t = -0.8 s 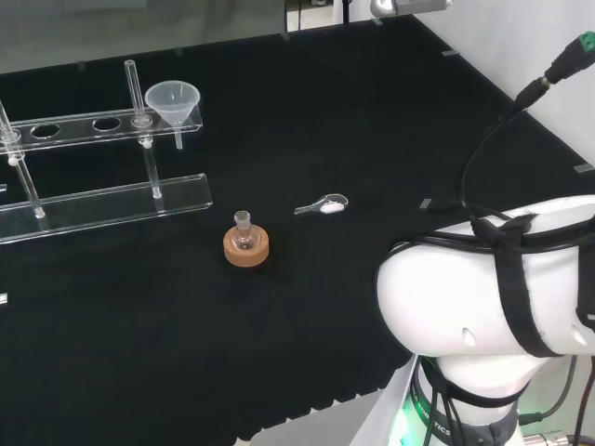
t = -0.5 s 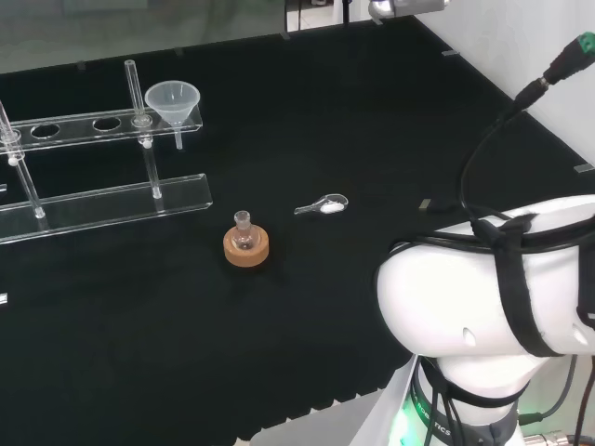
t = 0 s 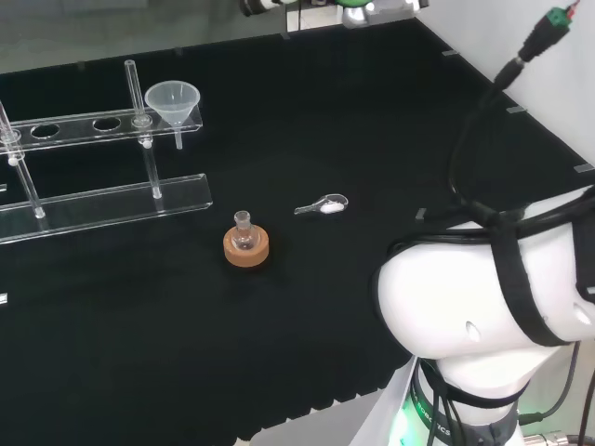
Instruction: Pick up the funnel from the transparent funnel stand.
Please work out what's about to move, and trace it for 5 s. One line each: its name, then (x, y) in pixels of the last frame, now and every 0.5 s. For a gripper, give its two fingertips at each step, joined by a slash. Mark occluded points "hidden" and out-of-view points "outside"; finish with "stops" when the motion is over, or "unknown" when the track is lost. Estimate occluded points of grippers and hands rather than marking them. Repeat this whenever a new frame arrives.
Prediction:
robot gripper: (245, 8)/(265, 0) (218, 12)/(238, 0) (188, 19)/(209, 0) (167, 30)/(188, 0) (159, 53)/(179, 2) (152, 73)/(169, 13) (143, 85)/(157, 28) (137, 98)/(148, 43) (139, 108)/(152, 55) (143, 119)/(156, 68) (149, 124)/(160, 78)

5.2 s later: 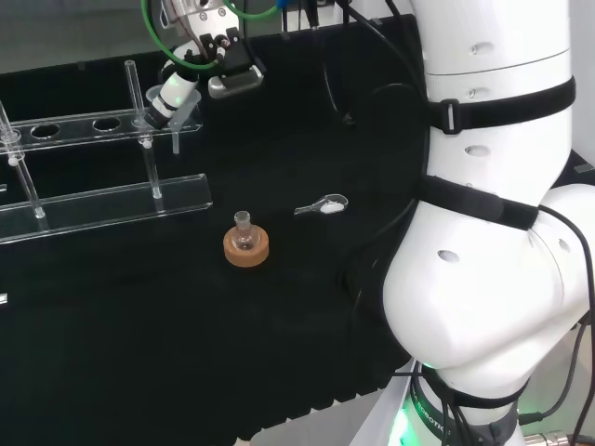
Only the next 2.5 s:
translucent plastic funnel: (174, 109) (174, 109) (174, 110) (175, 111) (176, 102) (178, 79)
robot gripper: (152, 125)/(162, 80) (152, 123)/(162, 80) (153, 121)/(163, 82) (154, 119)/(165, 85) (155, 110)/(166, 78) (157, 88)/(168, 57)

